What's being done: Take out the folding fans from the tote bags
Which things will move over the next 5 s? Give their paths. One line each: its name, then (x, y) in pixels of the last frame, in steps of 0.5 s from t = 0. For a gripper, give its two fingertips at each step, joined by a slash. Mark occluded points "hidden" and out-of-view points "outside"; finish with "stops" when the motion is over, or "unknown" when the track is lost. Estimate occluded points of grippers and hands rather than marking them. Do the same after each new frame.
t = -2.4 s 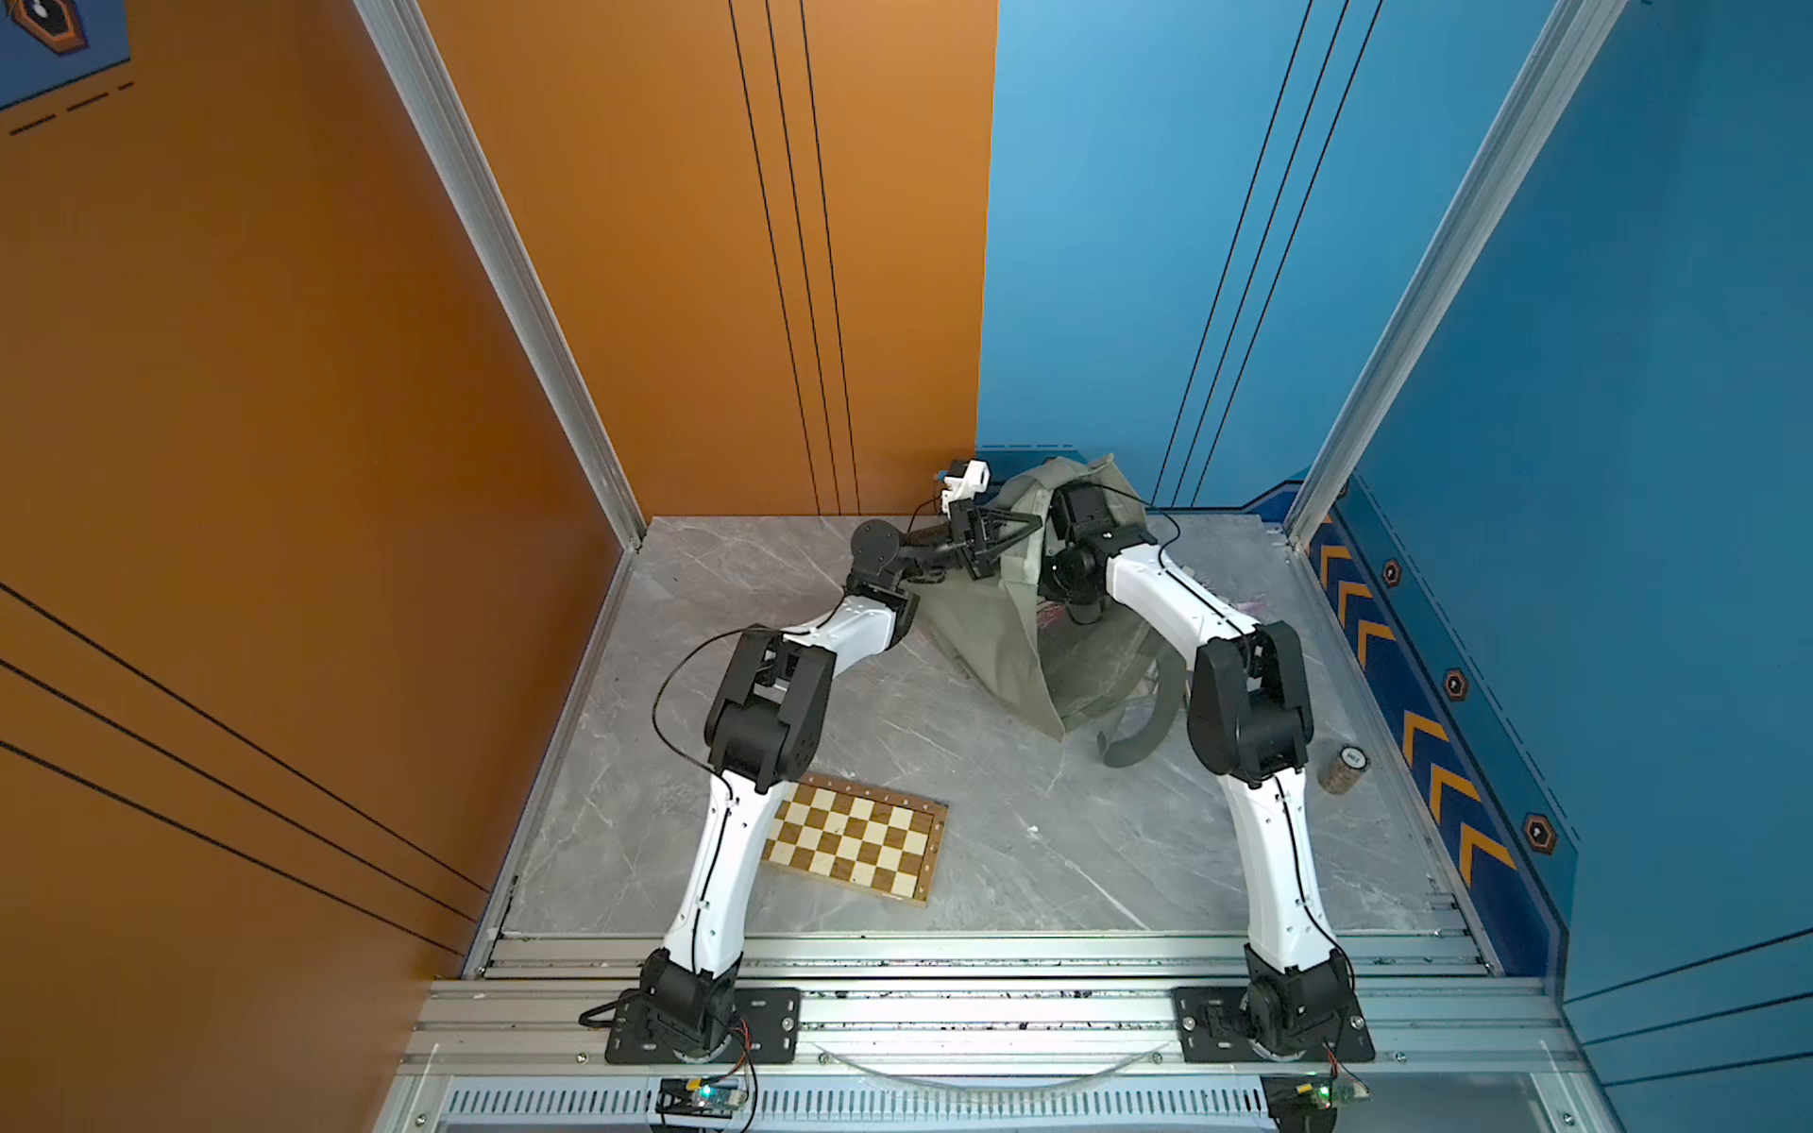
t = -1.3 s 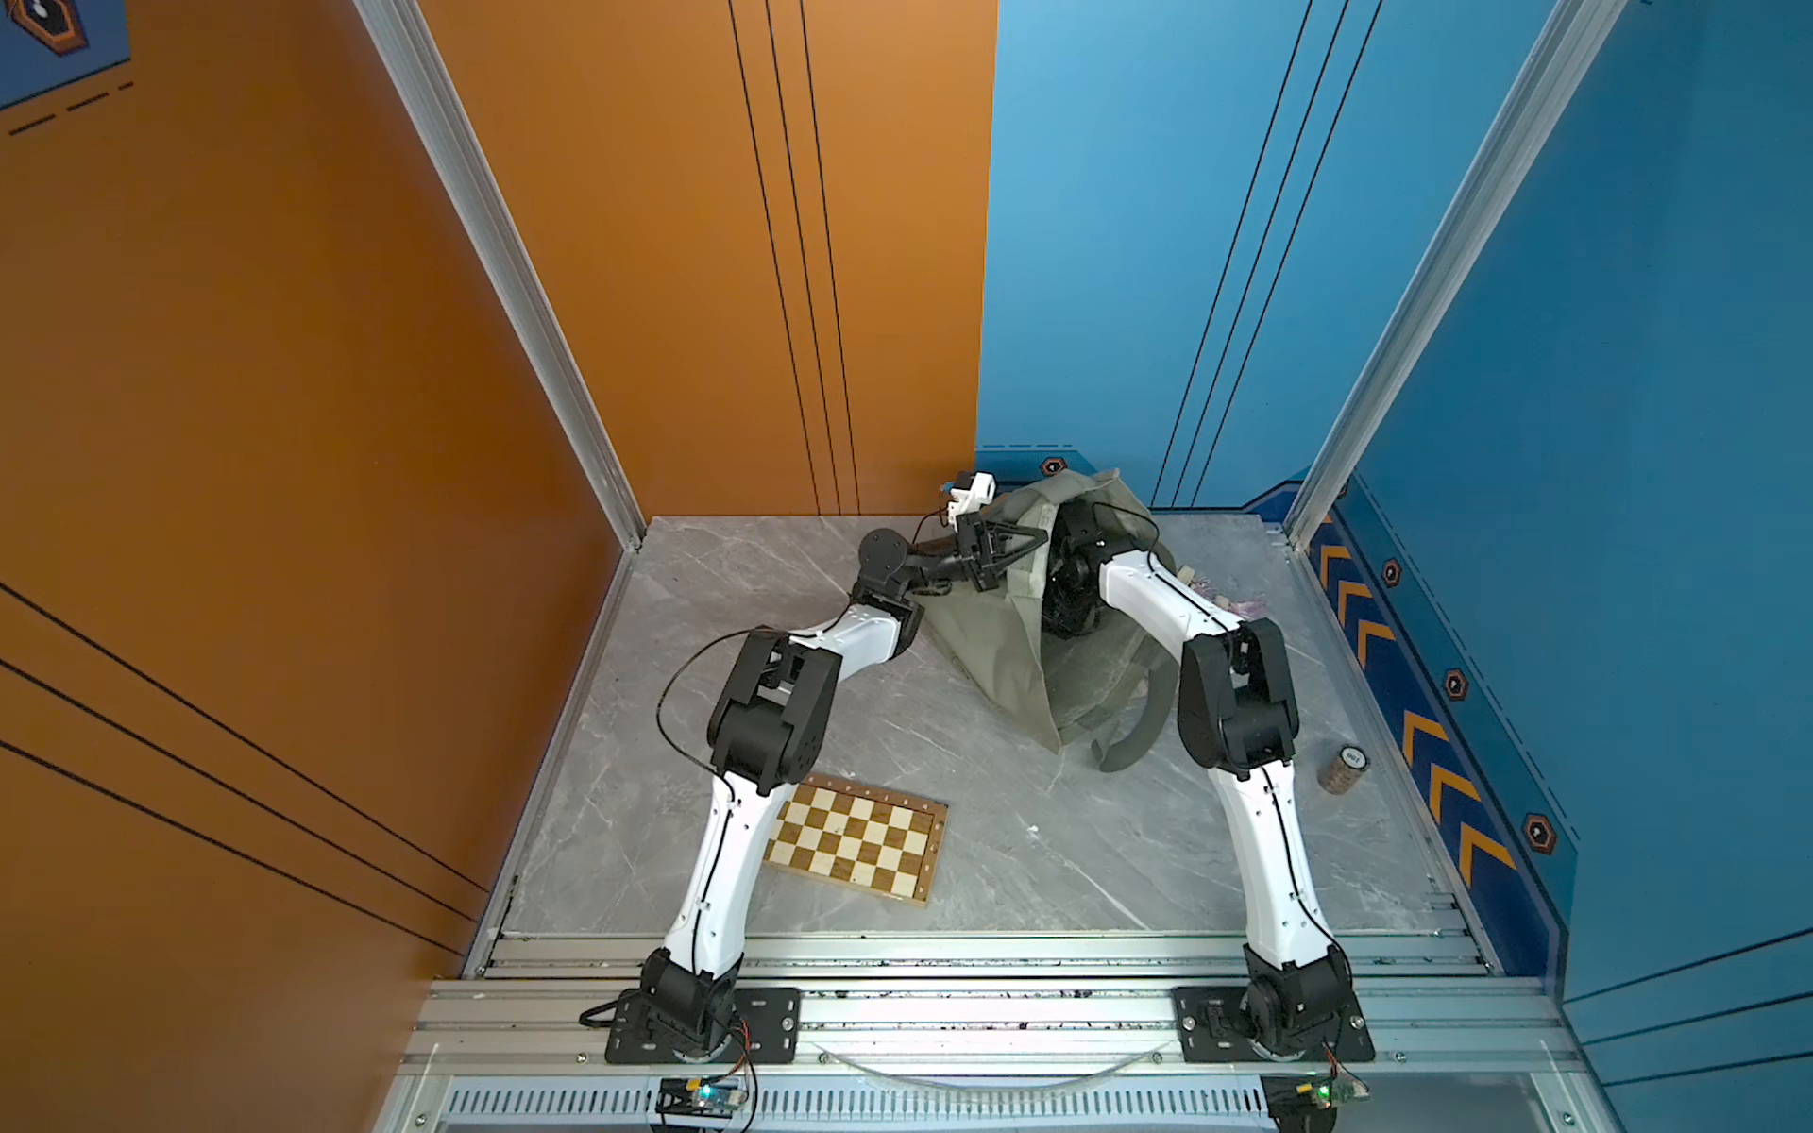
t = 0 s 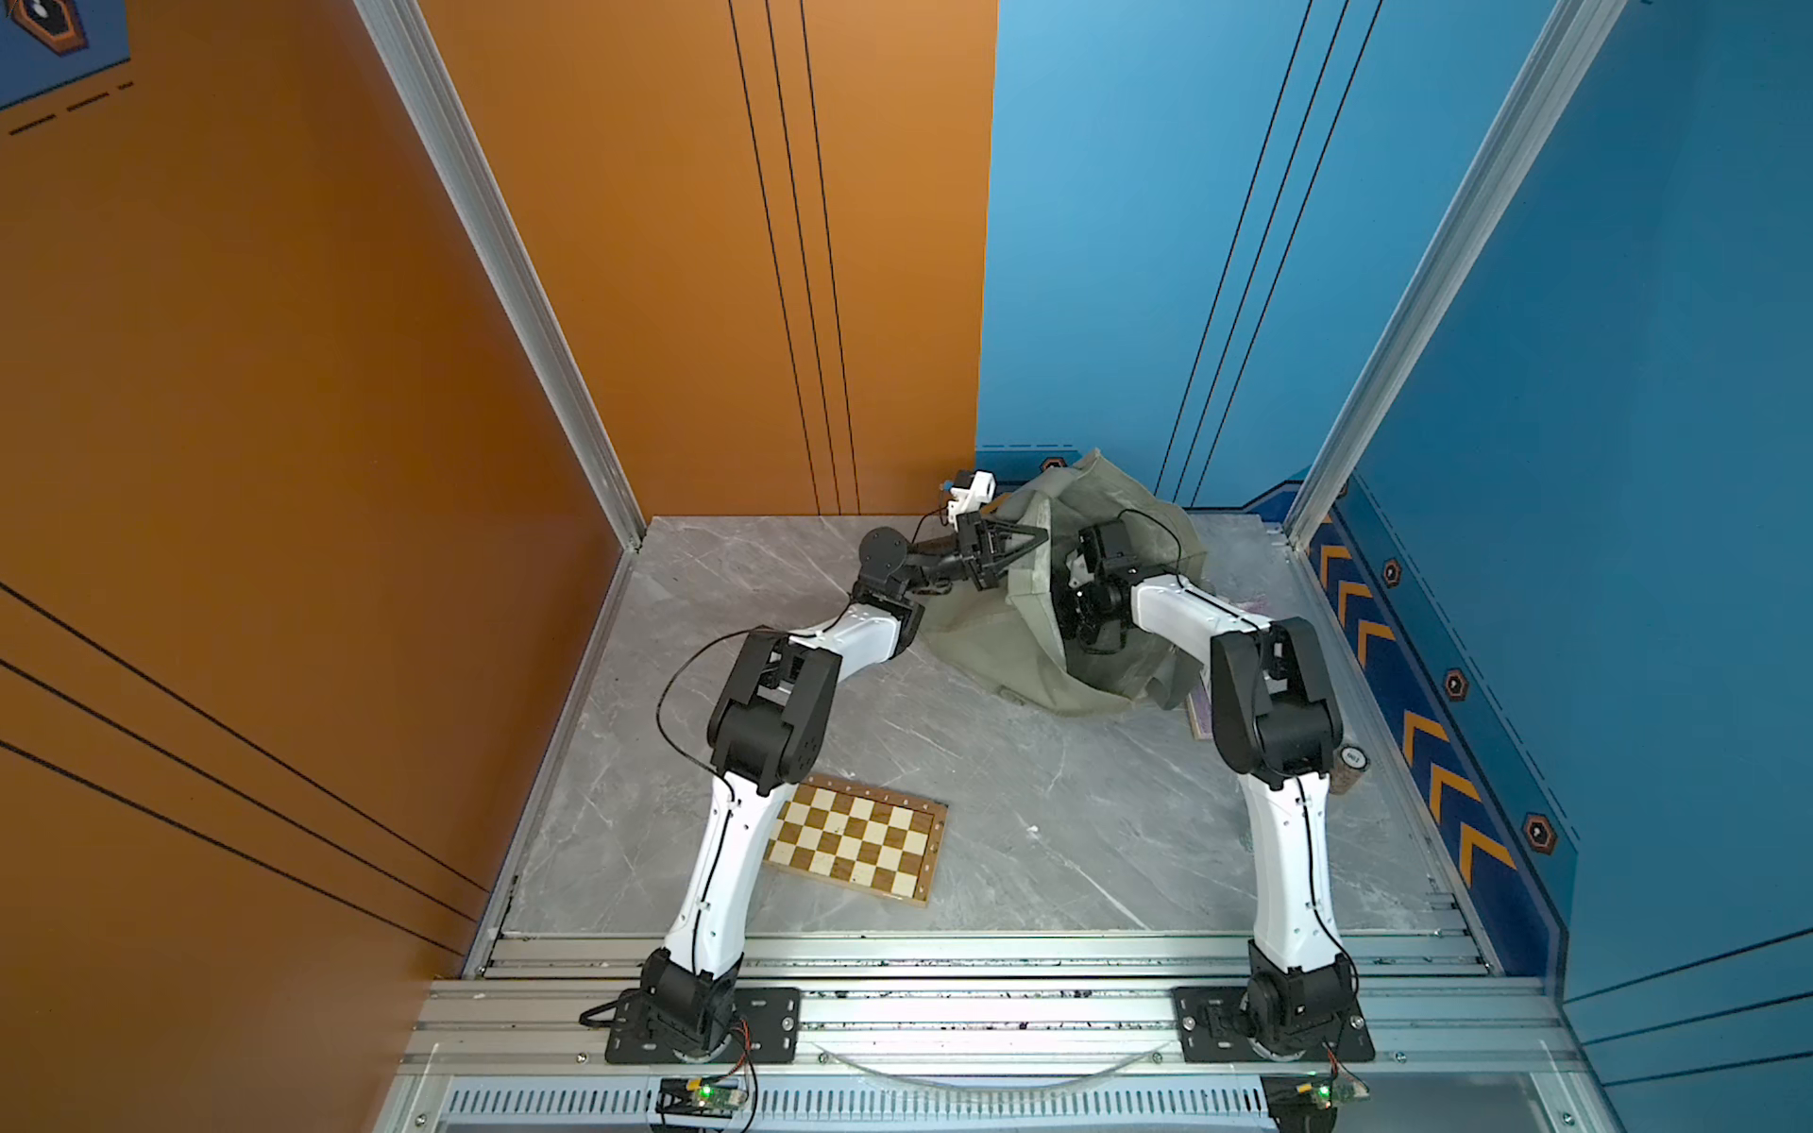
olive green tote bag: (1068, 589) (1065, 600) (1070, 603) (1078, 603) (1083, 601) (1076, 595) (1041, 569) (977, 523) (1020, 576) stops
pink bamboo folding fan: hidden (1058, 581) (1063, 581) (1084, 557) (1123, 519) (1204, 480) (1291, 470) (1263, 553) (1203, 636) (1187, 677) (1185, 679)
cream patterned folding fan: hidden hidden hidden (1084, 637) (1081, 629) (1068, 620) (1045, 609) hidden (1019, 593) stops
purple folding fan with tassel: hidden hidden hidden (1092, 644) (1089, 639) (1077, 631) (1054, 617) hidden (1027, 607) stops
tan bamboo folding fan: hidden hidden hidden (1095, 650) (1092, 647) (1080, 639) (1060, 626) hidden (1030, 618) stops
robot's left gripper: (1046, 537)/(1045, 535) (1042, 535)/(1041, 533) (1042, 536)/(1042, 534) (1042, 534)/(1041, 533) (1041, 526)/(1041, 525) (1038, 517)/(1038, 515) (985, 484)/(984, 483) (975, 434)/(974, 433) (993, 492)/(993, 490) (1004, 501)/(1004, 499) (1004, 504)/(1004, 503)
robot's right gripper: (1030, 618)/(1035, 621) (1042, 630)/(1048, 631) (1053, 631)/(1057, 631) (1065, 578)/(1069, 577) (1108, 518)/(1111, 518) (1195, 469)/(1197, 469) (1307, 458)/(1309, 460) (1264, 561)/(1266, 563) (1202, 635)/(1205, 637) (1192, 631)/(1219, 649) (1169, 572)/(1190, 578)

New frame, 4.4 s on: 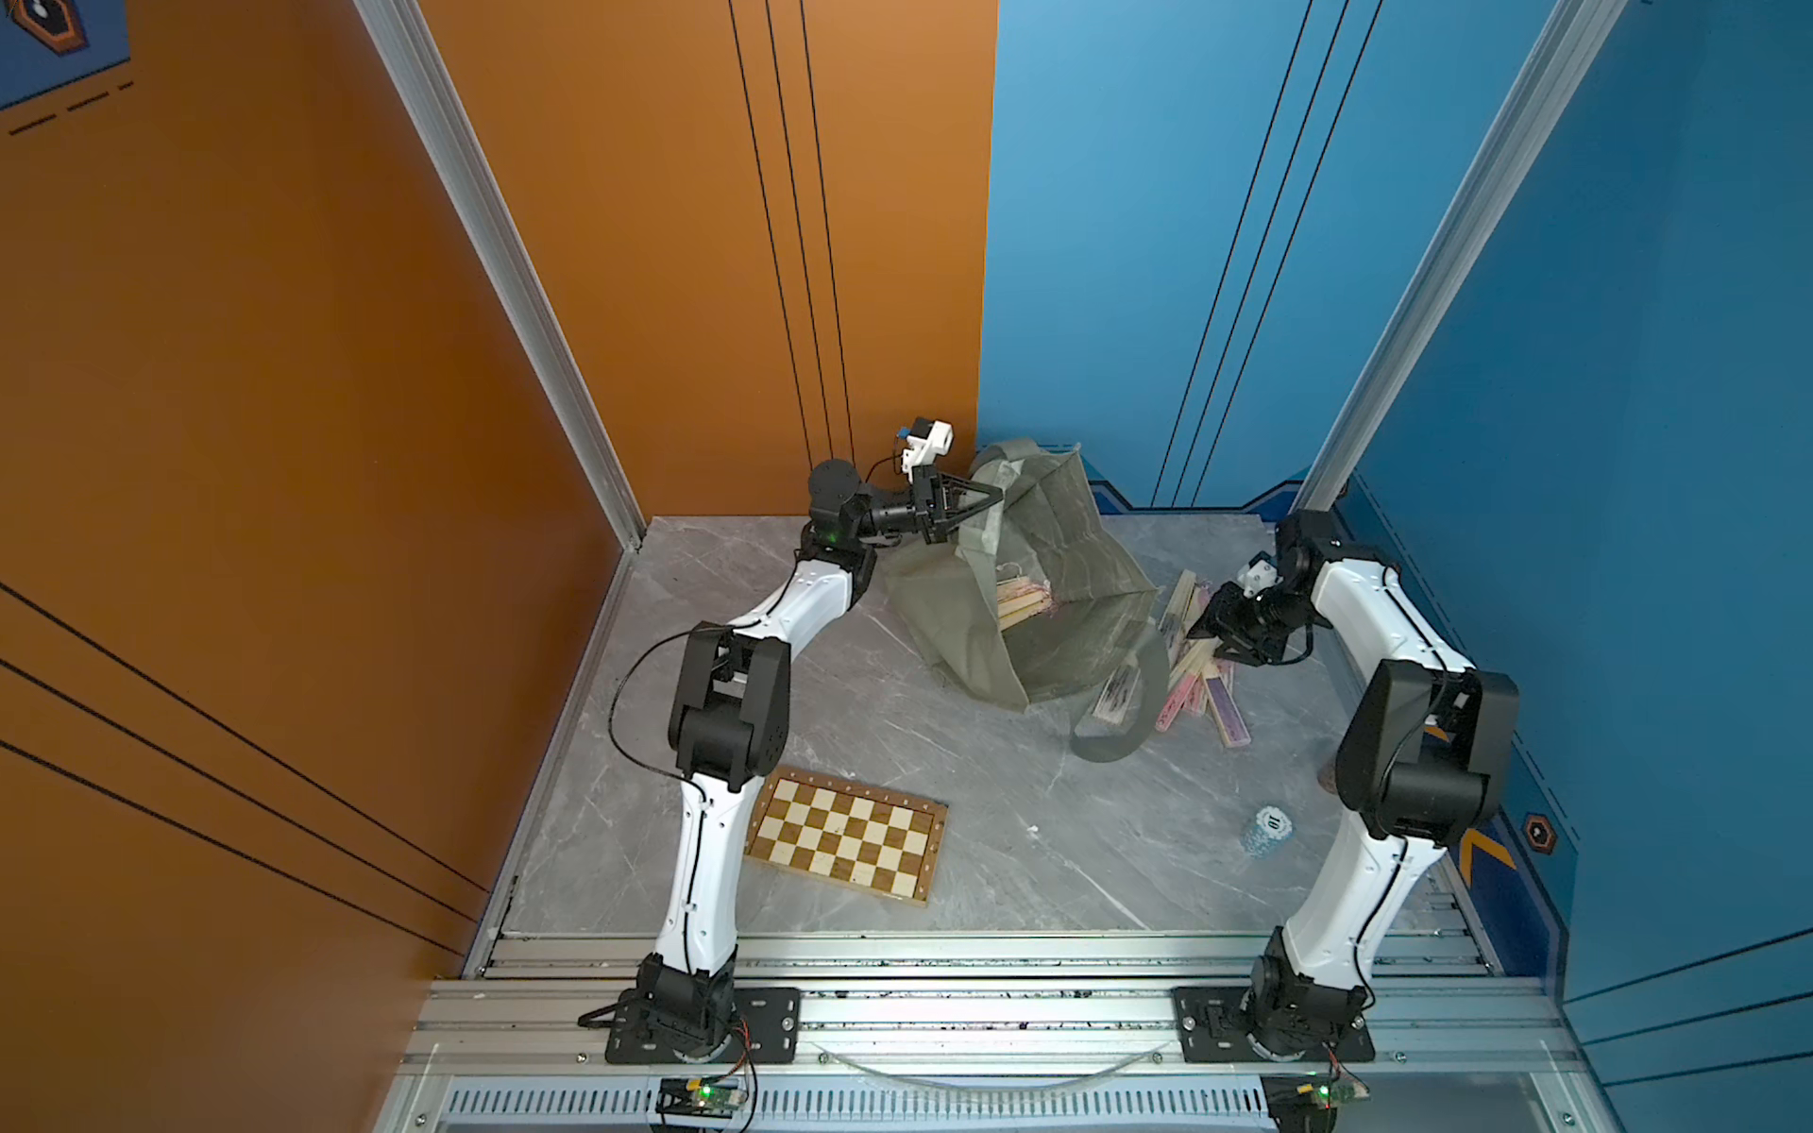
olive green tote bag: (1023, 581) (1020, 583) (1017, 586) (1017, 589) (1020, 592) (1025, 599) (1031, 606) stops
robot's left gripper: (1003, 498)/(1003, 496) (1004, 504)/(1004, 502) (1004, 505)/(1004, 504) (1008, 505)/(1008, 503) (1010, 508)/(1010, 507) (1018, 515)/(1018, 513) (1020, 524)/(1019, 522) stops
robot's right gripper: (1190, 635)/(1216, 653) (1187, 577)/(1208, 590) (1091, 580)/(1111, 563) (1054, 616)/(1072, 590) (1048, 625)/(1064, 598) (1026, 626)/(1045, 593) (1009, 636)/(1029, 599) (1000, 645)/(1020, 606) (986, 650)/(1007, 613) (1004, 618)/(1028, 584) (986, 601)/(1016, 570)

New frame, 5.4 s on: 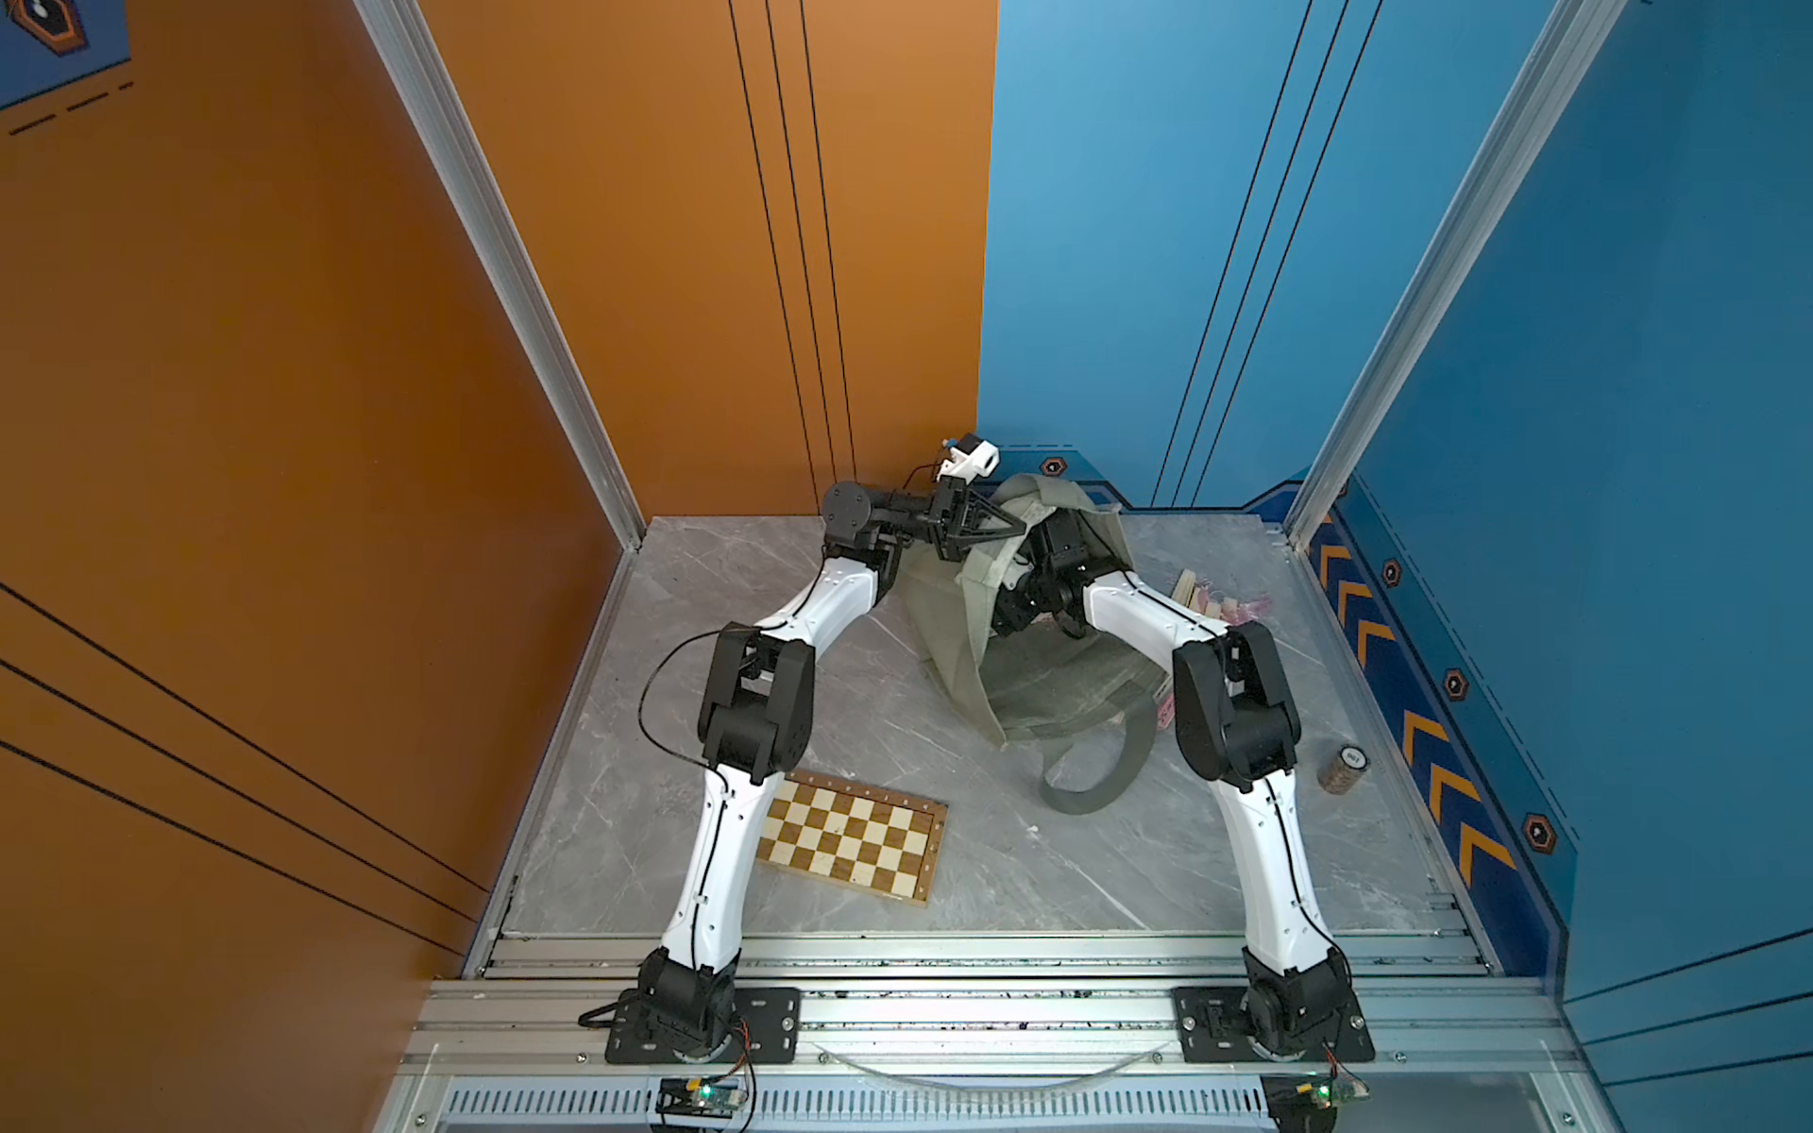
olive green tote bag: (1034, 612) (1031, 612) (1025, 612) (1023, 614) (1031, 620) (1040, 626) (1045, 625) (1057, 622) (1071, 624) (1070, 624) (1055, 611)
cream patterned folding fan: hidden hidden (1023, 646) (1023, 642) (1030, 639) (1037, 640) (1038, 646) (1041, 654) (1042, 654) (1042, 638) (1059, 569)
purple folding fan with tassel: hidden (1025, 623) (1021, 645) (1020, 651) (1027, 647) (1034, 648) (1036, 656) (1041, 667) (1041, 690) (1036, 699) (1029, 670)
tan bamboo folding fan: hidden (1025, 629) (1021, 649) (1020, 654) (1027, 650) (1034, 651) (1036, 659) (1041, 672) (1042, 697) (1037, 708) (1031, 680)
robot's right gripper: (977, 613)/(1010, 582) (983, 606)/(998, 591) (988, 624)/(993, 617) (985, 629)/(1005, 602) (981, 638)/(1003, 601) (987, 635)/(1010, 598) (1008, 642)/(1016, 628) (1028, 641)/(1030, 639) (1051, 662)/(1052, 660) (1052, 658)/(1053, 655) (1081, 594)/(1082, 590)

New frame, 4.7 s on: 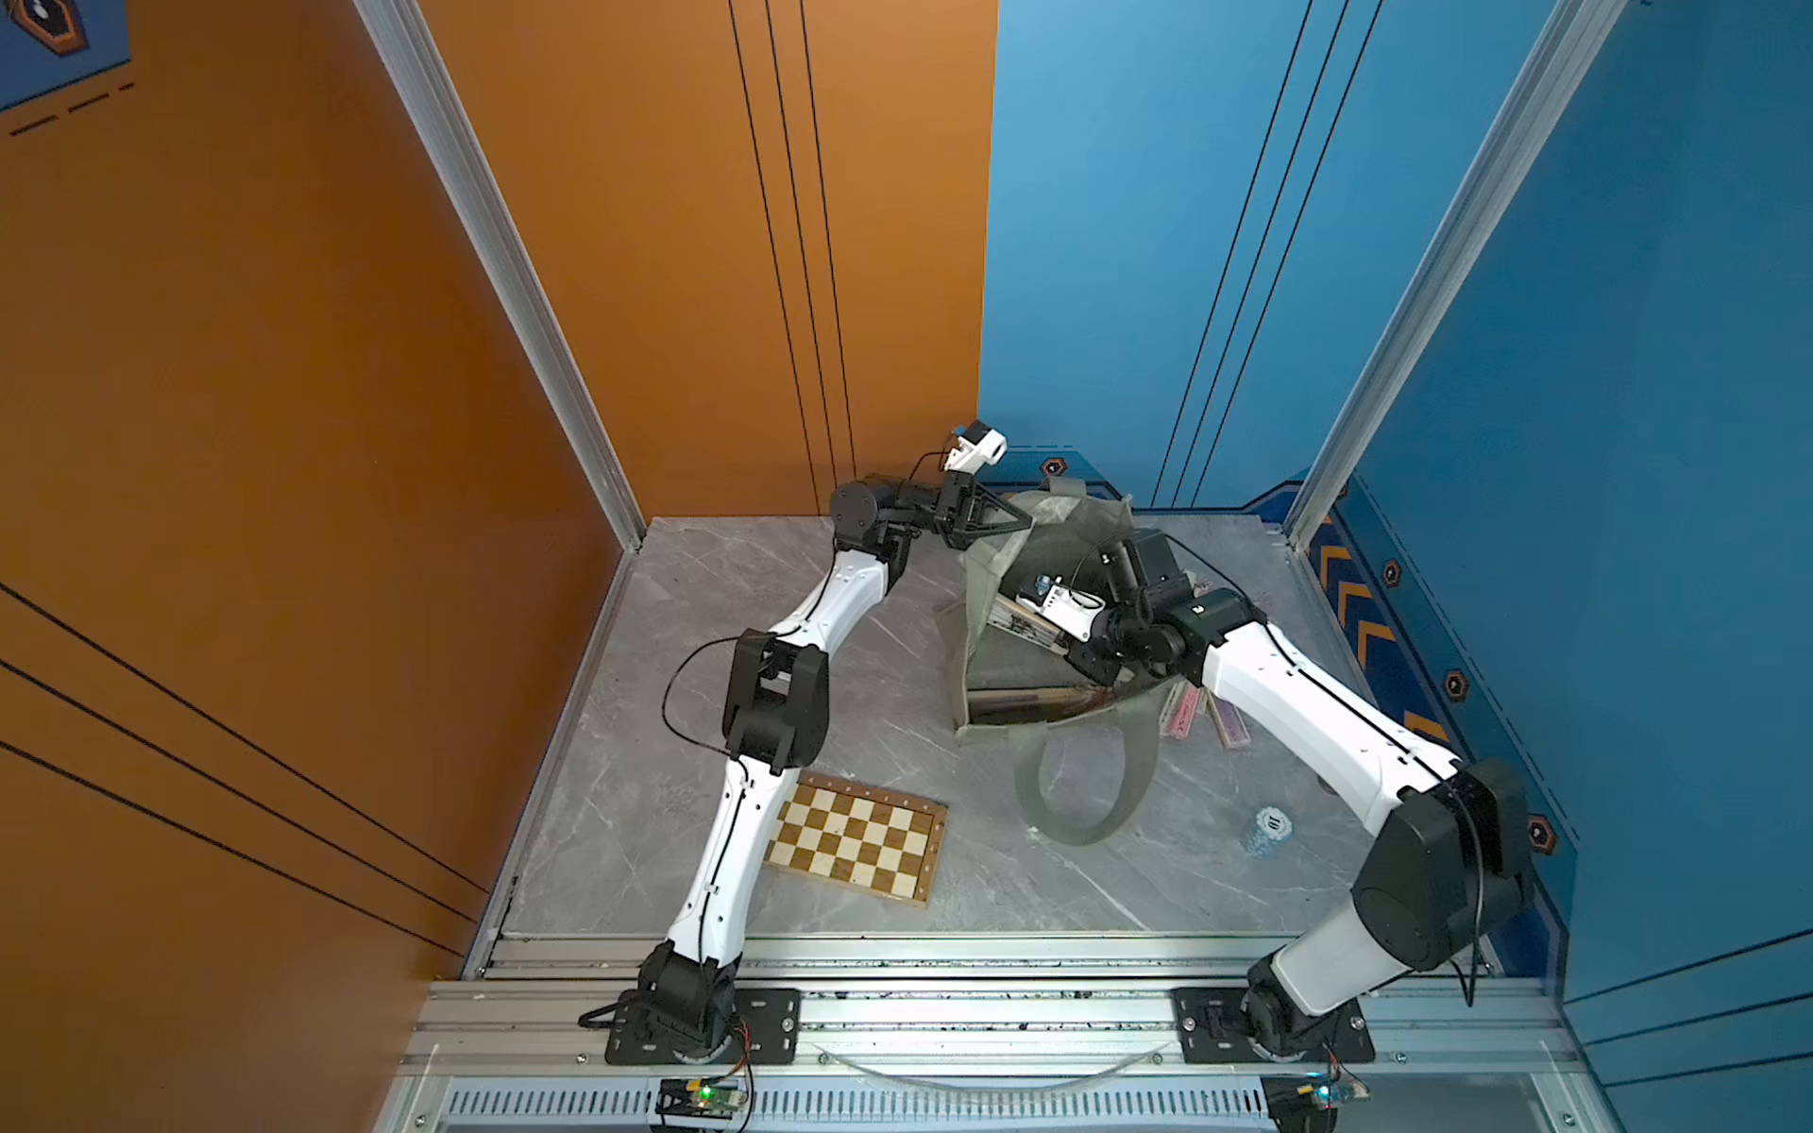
olive green tote bag: (1065, 623) (1048, 603) (1046, 603) (1045, 601) (1041, 603) stops
cream patterned folding fan: (1042, 629) (1071, 530) (1255, 412) (1237, 510) (1203, 573) (1176, 614) (1150, 655) (1144, 665) stops
purple folding fan with tassel: (1034, 697) (1025, 651) (1025, 654) (1025, 654) (1022, 649) (1017, 642) stops
tan bamboo folding fan: (1034, 705) (1028, 663) (1028, 663) (1028, 663) (1024, 658) (1018, 653) (1012, 647) stops
robot's right gripper: (1060, 639)/(1062, 636) (1101, 548)/(1103, 545) (1252, 407)/(1256, 407) (1237, 515)/(1239, 516) (1178, 612)/(1192, 619) (1169, 600)/(1193, 608) (1136, 543)/(1163, 527) (1050, 621)/(1068, 574) (1021, 661)/(1033, 612) (1014, 653)/(1028, 609) (1010, 640)/(1033, 590)

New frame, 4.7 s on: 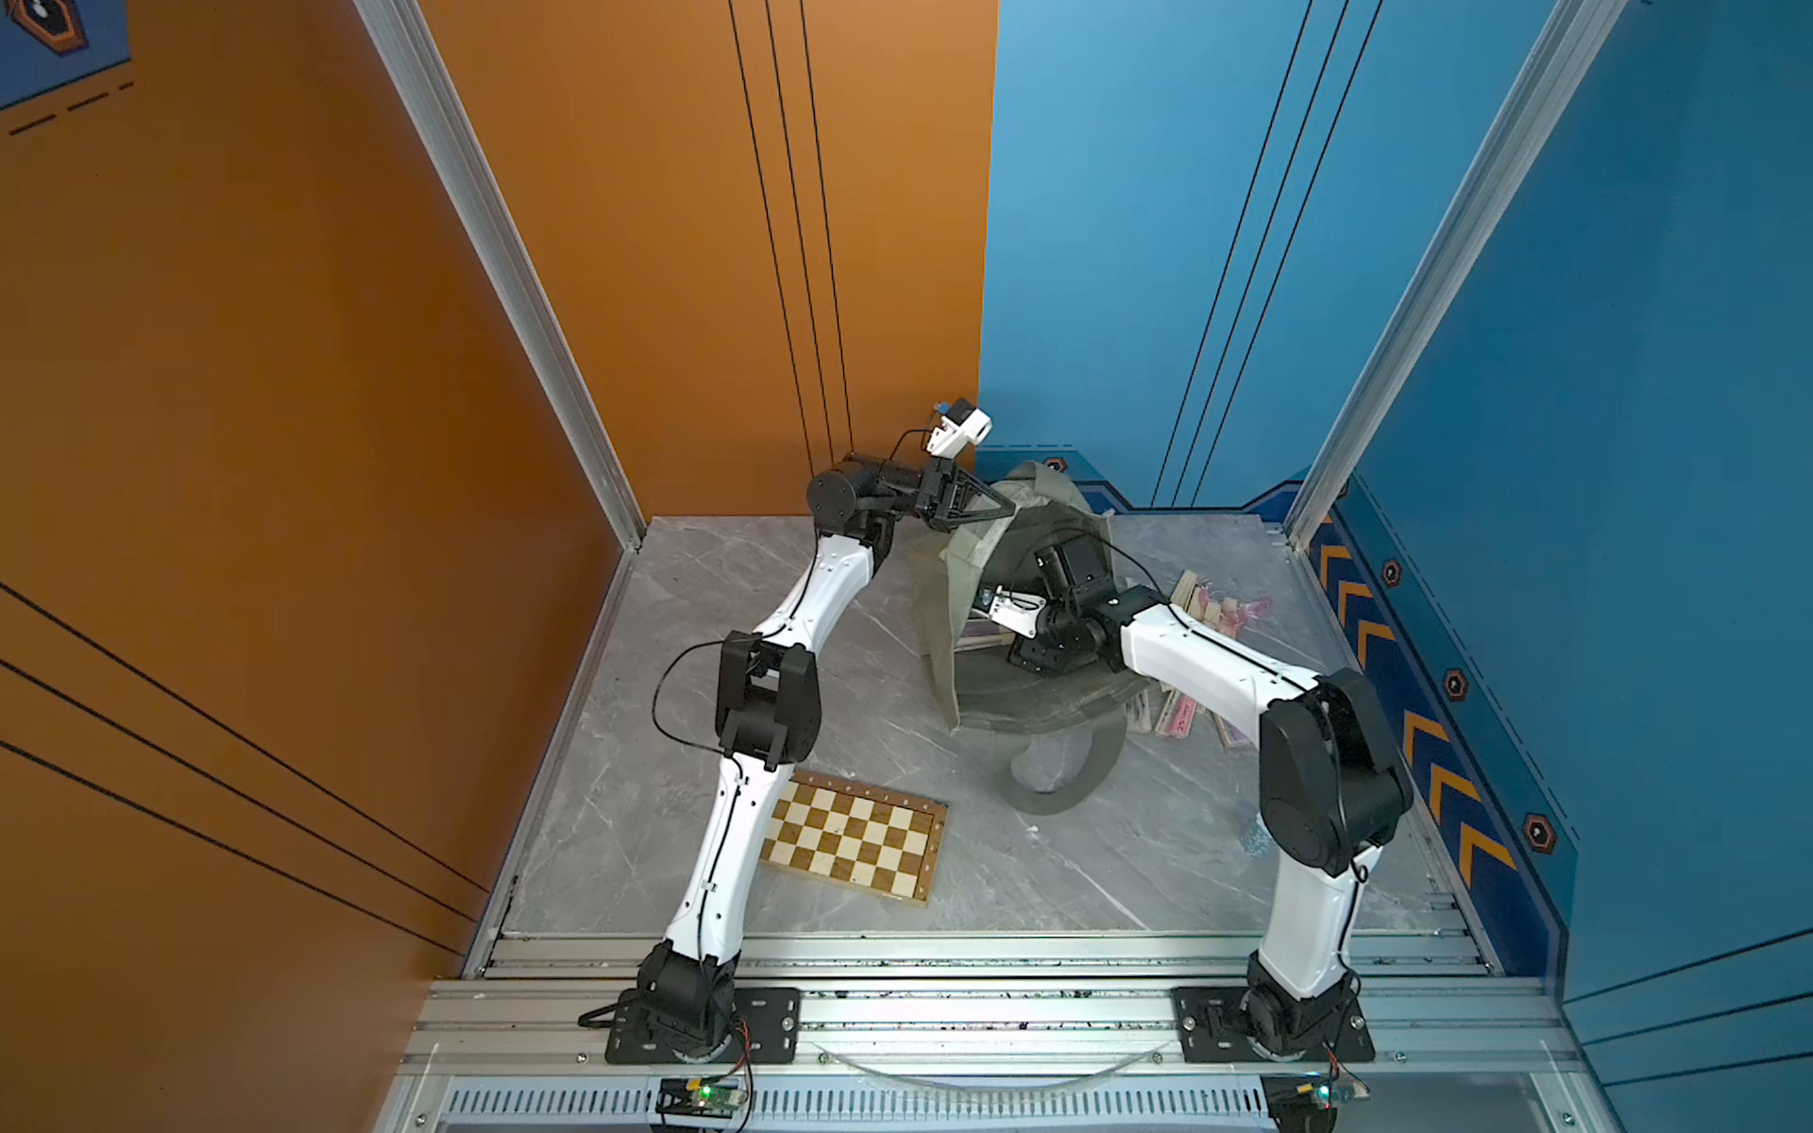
tan bamboo folding fan: (1011, 643) (1015, 631) (1019, 620) (1021, 629) (1023, 643) (1025, 657) (1025, 657) (1025, 666) stops
robot's right gripper: (1012, 653)/(1028, 605) (998, 612)/(1029, 567) (972, 578)/(1019, 554) (980, 606)/(1026, 586) (998, 633)/(1035, 612) (1011, 657)/(1036, 633) (1020, 651)/(1032, 638) (1034, 656)/(1040, 648) (1044, 657)/(1048, 652) (1036, 639)/(1037, 634) (1070, 625)/(1072, 620)

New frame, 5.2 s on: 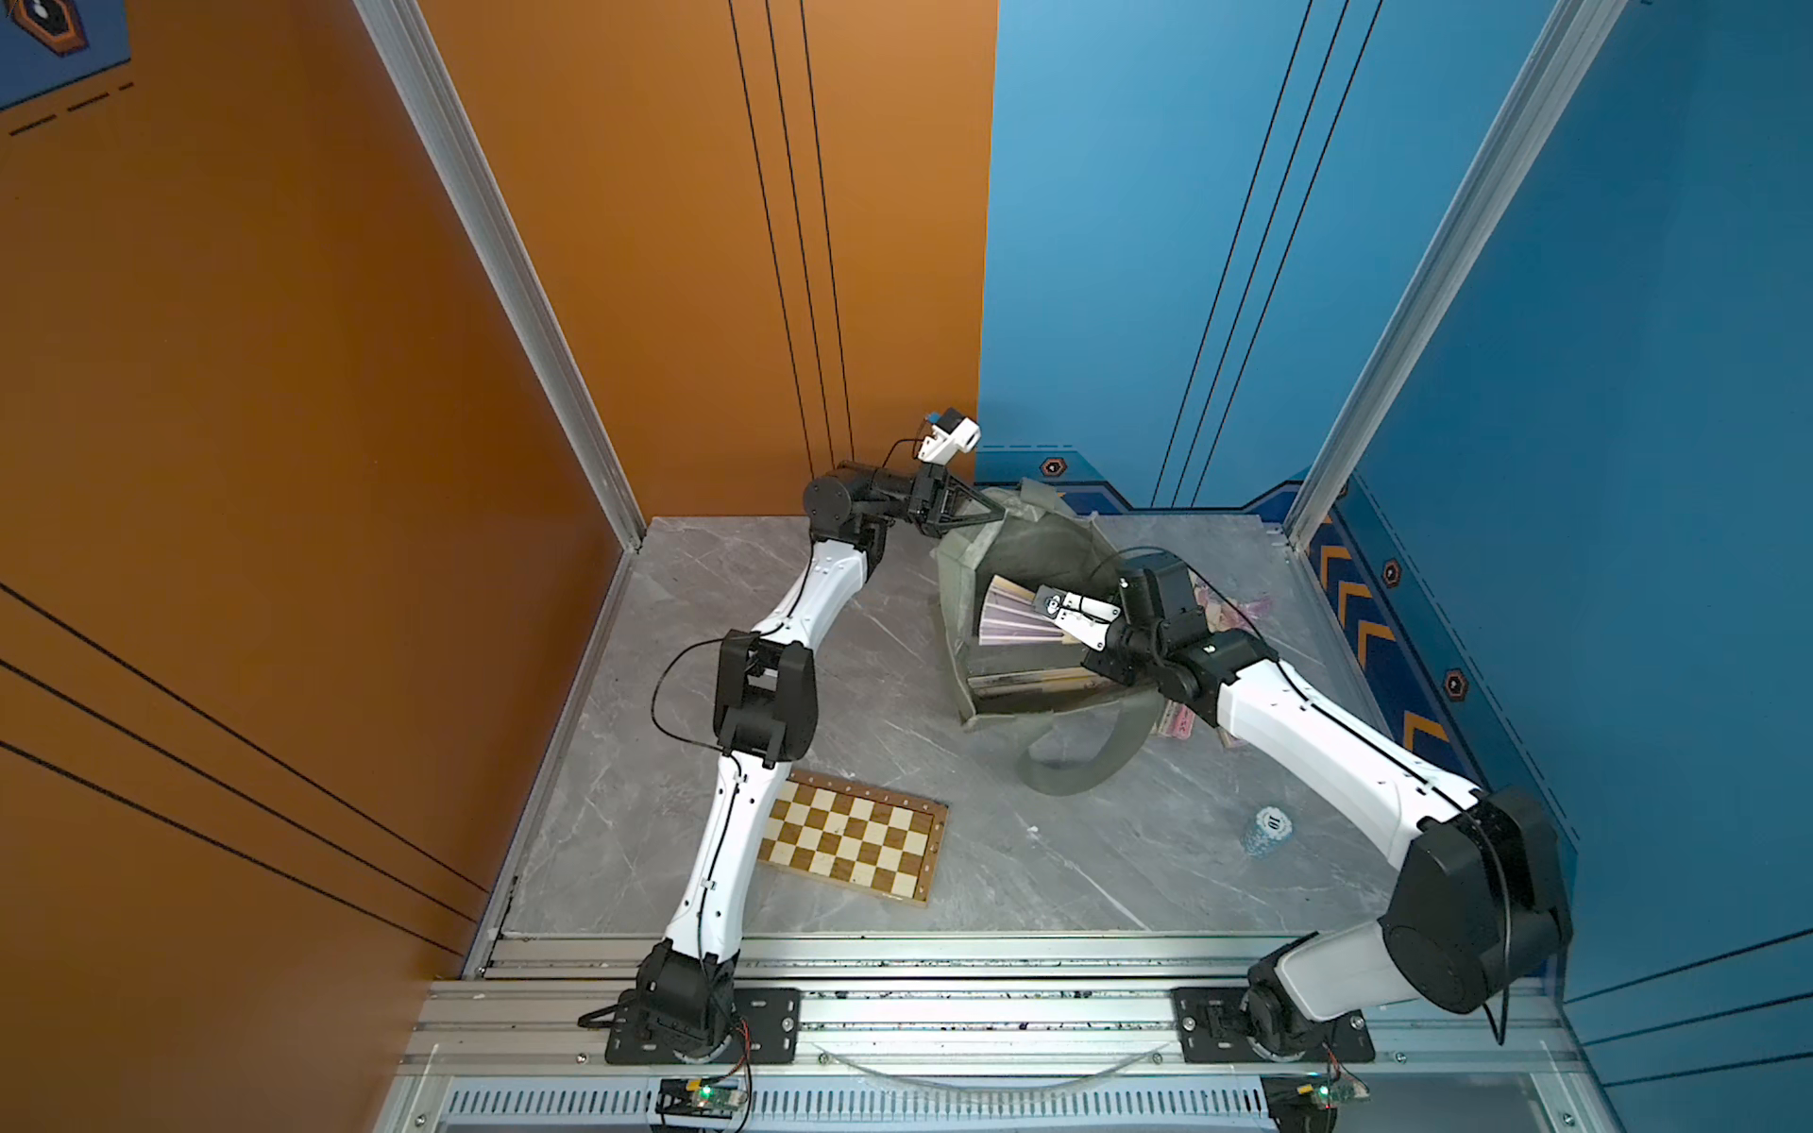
olive green tote bag: (1048, 609) (1072, 616) (1058, 615) (1057, 615) (1044, 606) (1023, 592) (1014, 586) (1011, 586) (972, 586) stops
purple folding fan with tassel: (1031, 615) (1048, 553) (1046, 510) (1045, 497) (1094, 470) (1174, 432) (1199, 473) (1128, 569) (1099, 598) hidden hidden
tan bamboo folding fan: (1037, 683) (1098, 676) (1056, 674) (1053, 670) (1040, 663) (1018, 653) (1009, 649) (1003, 640) (969, 609) (983, 632) (972, 620)
robot's left gripper: (1000, 515)/(999, 514) (1008, 522)/(1008, 521) (998, 517)/(997, 516) (995, 516)/(995, 515) (973, 509)/(973, 508) (962, 501)/(962, 500) (962, 501)/(962, 500) (961, 497)/(961, 496) stops
robot's right gripper: (1087, 622)/(1090, 618) (1109, 570)/(1113, 566) (1106, 526)/(1110, 522) (1106, 528)/(1109, 525) (1115, 484)/(1118, 482) (1225, 439)/(1229, 438) (1238, 511)/(1243, 511) (1159, 597)/(1163, 596) (1138, 631)/(1142, 630) (1123, 648)/(1127, 646) (1093, 676)/(1117, 664)

